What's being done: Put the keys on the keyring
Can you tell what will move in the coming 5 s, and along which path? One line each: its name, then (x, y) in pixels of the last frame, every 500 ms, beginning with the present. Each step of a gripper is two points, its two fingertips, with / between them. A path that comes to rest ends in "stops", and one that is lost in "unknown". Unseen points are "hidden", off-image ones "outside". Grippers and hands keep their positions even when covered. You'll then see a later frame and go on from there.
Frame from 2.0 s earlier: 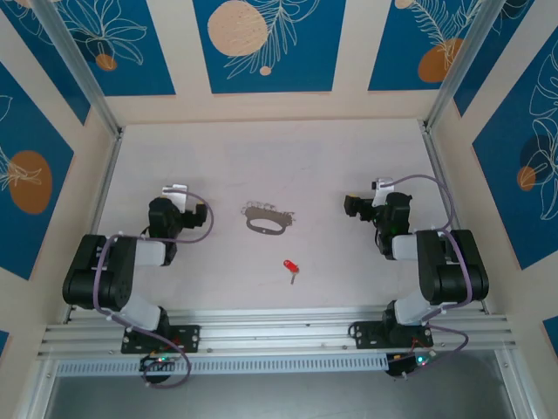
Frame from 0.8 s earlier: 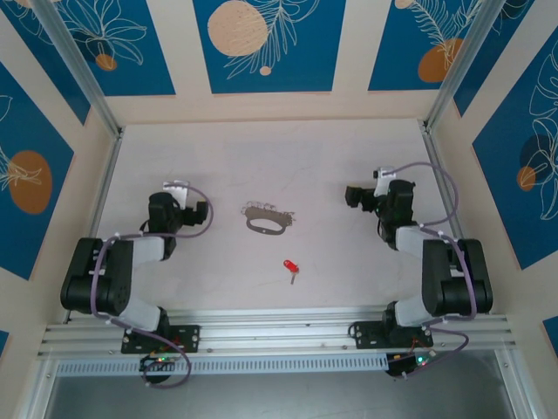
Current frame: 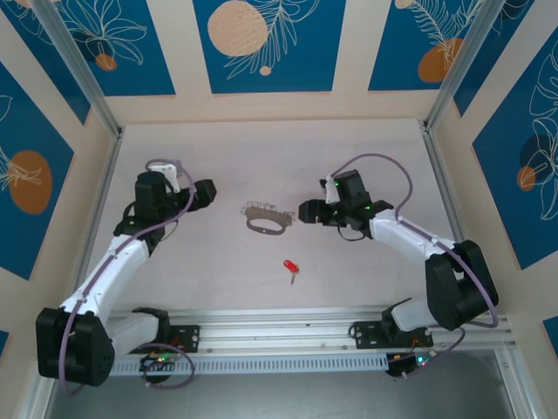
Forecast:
metal key organizer with rings: (268, 218) (268, 218) (268, 218) (268, 218) (266, 218) (267, 216) (264, 215) (254, 226) (250, 232) stops
robot's left gripper: (185, 191)/(211, 185) (210, 205)/(237, 201) (209, 206)/(235, 200) (209, 206)/(236, 200) (209, 205)/(236, 200) (210, 199)/(236, 194) (218, 191)/(242, 189) (215, 196)/(239, 195) (212, 205)/(236, 203) (208, 209)/(233, 205) (207, 209)/(232, 205)
robot's right gripper: (302, 212)/(319, 213) (287, 227)/(299, 225) (284, 228)/(295, 224) (285, 224)/(293, 221) (290, 220)/(290, 220) (286, 207)/(286, 207) (288, 204)/(288, 204) (277, 217)/(277, 217) (272, 233)/(278, 232) (279, 229)/(287, 228) (267, 240)/(275, 237)

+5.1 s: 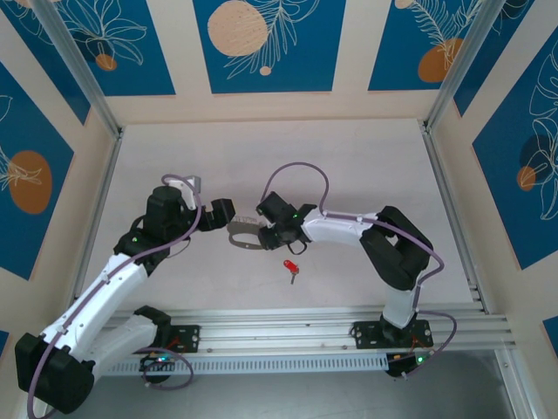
metal key organizer with rings: (251, 233) (250, 233) (251, 233) (252, 232) (258, 228) (273, 223) (275, 212) (265, 206) (274, 214) (282, 216) (280, 216)
robot's left gripper: (207, 209)/(232, 205) (207, 209)/(232, 205) (207, 209)/(232, 205) (207, 209)/(232, 205) (207, 209)/(232, 205) (207, 209)/(233, 205) (214, 195)/(238, 195) (246, 181)/(254, 184) (267, 185)/(272, 189) (273, 184)/(277, 188) (274, 185)/(277, 188)
robot's right gripper: (266, 240)/(274, 236) (270, 238)/(276, 235) (272, 235)/(276, 233) (275, 229)/(276, 229) (279, 227)/(279, 227) (279, 217)/(279, 217) (280, 195)/(280, 195) (279, 188)/(279, 188) stops

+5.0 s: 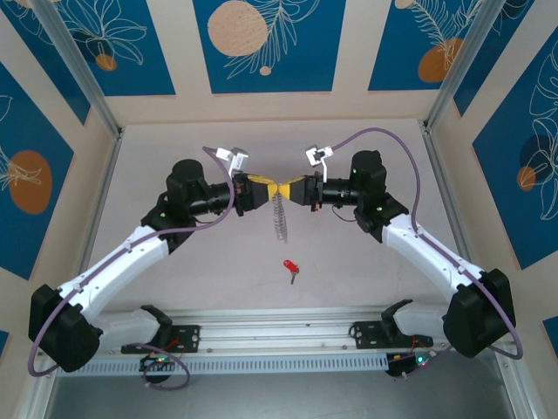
metal key organizer with rings: (280, 216) (287, 210) (281, 203) (274, 209) (282, 215) (287, 204) (290, 206) (293, 207) (292, 211) (293, 208) (295, 205)
robot's left gripper: (274, 185)/(277, 187) (273, 186)/(278, 190) (276, 185)/(278, 187) (278, 186)/(281, 188) (281, 187)/(281, 187) (286, 180)/(286, 180) (292, 185)/(292, 185) (293, 186)/(293, 186) (294, 186)/(294, 186) (294, 185)/(294, 185) (284, 174)/(289, 181)
robot's right gripper: (280, 188)/(280, 188) (281, 187)/(281, 186) (281, 186)/(281, 186) (281, 186)/(281, 186) (288, 182)/(290, 180) (307, 174)/(311, 172) (304, 182)/(306, 178) (300, 183)/(302, 179) (299, 182)/(300, 179) (296, 182)/(297, 181) (301, 178)/(301, 178)

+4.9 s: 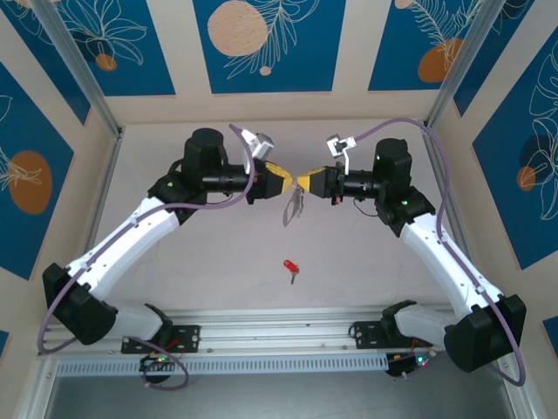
metal key organizer with rings: (294, 204) (298, 207) (295, 196) (290, 195) (287, 194) (288, 193) (292, 191) stops
robot's left gripper: (290, 178)/(292, 182) (274, 168)/(281, 174) (284, 165)/(289, 170) (287, 166)/(290, 170) (292, 167)/(293, 169) (292, 164)/(293, 166) (292, 162)/(292, 162) (292, 160)/(293, 162) (292, 160)/(293, 162) (292, 161)/(292, 161) (291, 166)/(291, 166)
robot's right gripper: (299, 179)/(299, 179) (305, 176)/(305, 176) (298, 167)/(298, 167) (295, 165)/(295, 165) (294, 164)/(294, 164) (295, 162)/(295, 162) (300, 157)/(300, 157) (300, 157)/(300, 157) (297, 158)/(297, 158) (297, 158)/(297, 158) (306, 160)/(310, 158)

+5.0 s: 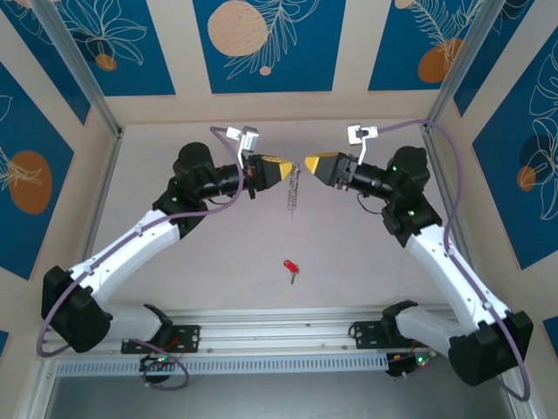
metal key organizer with rings: (294, 190) (285, 198) (276, 206) (268, 210) (265, 211) (262, 212) (279, 208) (283, 210) (289, 207) (303, 202) (303, 207)
key with red tag: (291, 270) (291, 270) (291, 270) (291, 270) (289, 272) (292, 260) (312, 224) (316, 212) (316, 199) (313, 190) (309, 192)
robot's left gripper: (291, 166)/(291, 166) (276, 182)/(276, 182) (268, 189)/(268, 189) (264, 187)/(264, 187) (257, 191)/(257, 191) (258, 191)/(258, 191) (271, 192)/(271, 192) (278, 189)/(278, 189) (288, 184)/(288, 184) (301, 180)/(301, 180) (303, 183)/(303, 183)
robot's right gripper: (306, 160)/(309, 157) (306, 231)/(317, 234) (304, 269)/(316, 272) (295, 266)/(305, 267) (293, 265)/(297, 265) (298, 260)/(298, 260) (316, 209)/(316, 209) (318, 201)/(318, 201) (318, 185)/(318, 185) (313, 179)/(313, 179) (309, 178)/(309, 178)

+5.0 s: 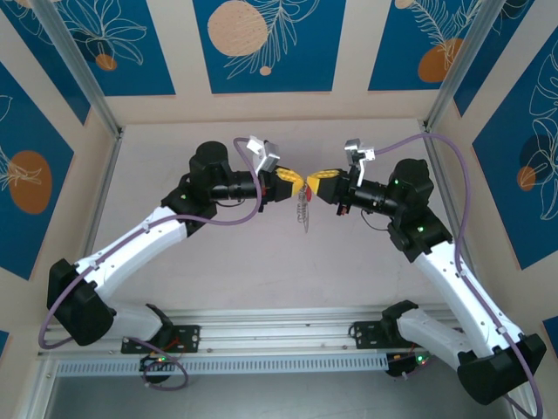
metal key organizer with rings: (303, 207) (302, 210) (302, 209) (302, 207) (301, 207) (300, 207) (300, 206) (299, 206) (297, 206) (294, 199) (296, 200)

